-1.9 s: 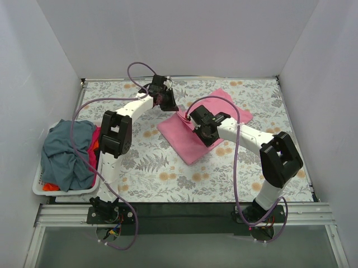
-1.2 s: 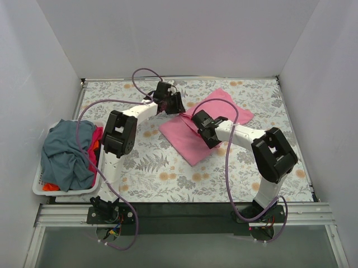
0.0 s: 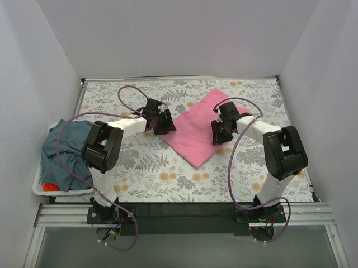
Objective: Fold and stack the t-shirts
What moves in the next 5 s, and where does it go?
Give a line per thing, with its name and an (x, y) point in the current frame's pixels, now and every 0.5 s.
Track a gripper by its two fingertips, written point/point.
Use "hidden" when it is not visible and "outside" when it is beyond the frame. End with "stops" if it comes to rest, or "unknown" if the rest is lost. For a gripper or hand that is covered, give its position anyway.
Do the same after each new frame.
pink t-shirt: (204, 128) (190, 131) (191, 131) (192, 131) (193, 131) (193, 131) (193, 131) (193, 131) (193, 131) (192, 131) (192, 135)
robot's left gripper: (167, 134)/(176, 131) (159, 158)/(170, 151) (159, 155)/(167, 150) (159, 161)/(167, 157) (156, 167)/(171, 160) (164, 164)/(173, 162) (165, 165)/(171, 163) (165, 165)/(171, 163) (166, 165)/(171, 164) (168, 165)/(170, 165) (166, 168)/(169, 168)
robot's right gripper: (213, 143)/(219, 143) (212, 127)/(218, 126) (203, 161)/(208, 162) (214, 161)/(218, 163) (223, 154)/(234, 156) (220, 160)/(231, 159) (220, 162)/(229, 162) (220, 161)/(228, 161) (220, 162)/(227, 162) (218, 162)/(222, 162) (221, 165)/(222, 165)

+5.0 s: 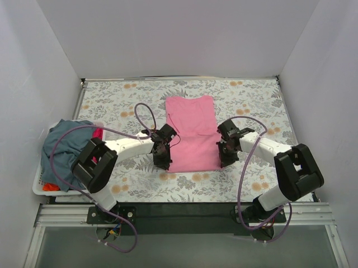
pink t-shirt: (192, 135) (187, 150) (187, 143) (188, 138) (188, 136) (188, 135) (187, 134) (187, 132) (187, 132) (187, 132) (181, 127)
robot's left gripper: (166, 170)/(168, 169) (161, 192)/(164, 192) (166, 161)/(168, 160) (161, 144)/(163, 144) (159, 141)/(161, 140) (158, 133)/(160, 132) (156, 132)/(158, 131) (157, 129)/(160, 128) (149, 125)/(163, 120) (161, 130)/(170, 127) (157, 118)/(165, 115)
robot's right gripper: (222, 166)/(223, 166) (226, 182)/(226, 182) (217, 146)/(218, 145) (219, 131)/(220, 131) (214, 122)/(215, 122) (212, 115)/(213, 115) (208, 114)/(209, 114) (209, 117)/(211, 117) (205, 115)/(214, 114) (199, 120)/(204, 119) (196, 111)/(201, 111)

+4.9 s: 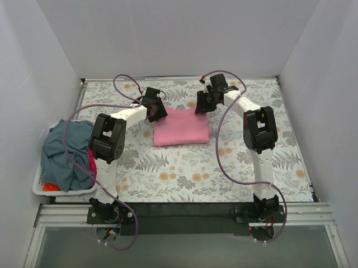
robot's left gripper: (157, 119)/(165, 116) (154, 121)/(167, 114) (160, 143)/(165, 140) (157, 143)/(162, 139) (164, 112)/(168, 109) (161, 113)/(165, 109) (168, 109)/(182, 108) (191, 140)/(203, 148) (199, 139)/(203, 143) (199, 140)/(201, 141) (201, 138)/(203, 139)
robot's right gripper: (196, 113)/(201, 112) (194, 114)/(199, 115) (186, 134)/(189, 135) (196, 134)/(199, 136) (193, 107)/(195, 108) (200, 111)/(203, 113) (213, 105)/(223, 108) (228, 133)/(242, 138) (225, 139)/(238, 144) (212, 134)/(221, 141) (195, 129)/(202, 136)

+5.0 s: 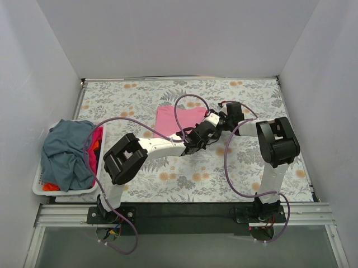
pink t-shirt: (181, 125) (184, 125) (235, 106) (252, 106) (259, 106) (261, 106) (262, 106) (264, 104) stops
robot's left gripper: (201, 138)/(203, 139) (196, 135)/(209, 139) (148, 126)/(164, 125) (139, 139)/(154, 137) (139, 139)/(154, 137) (139, 139)/(154, 137) (138, 138)/(154, 136) (138, 138)/(153, 136) (119, 121)/(139, 115) (81, 134)/(102, 121) (76, 146)/(97, 132)
robot's right gripper: (195, 130)/(202, 135) (203, 131)/(204, 131) (253, 102)/(255, 102) (276, 104)/(277, 104) (278, 108)/(290, 107) (260, 91)/(274, 93) (235, 111)/(241, 114) (233, 105)/(239, 108) (256, 80)/(270, 82) (255, 105)/(280, 106) (258, 123)/(284, 124)

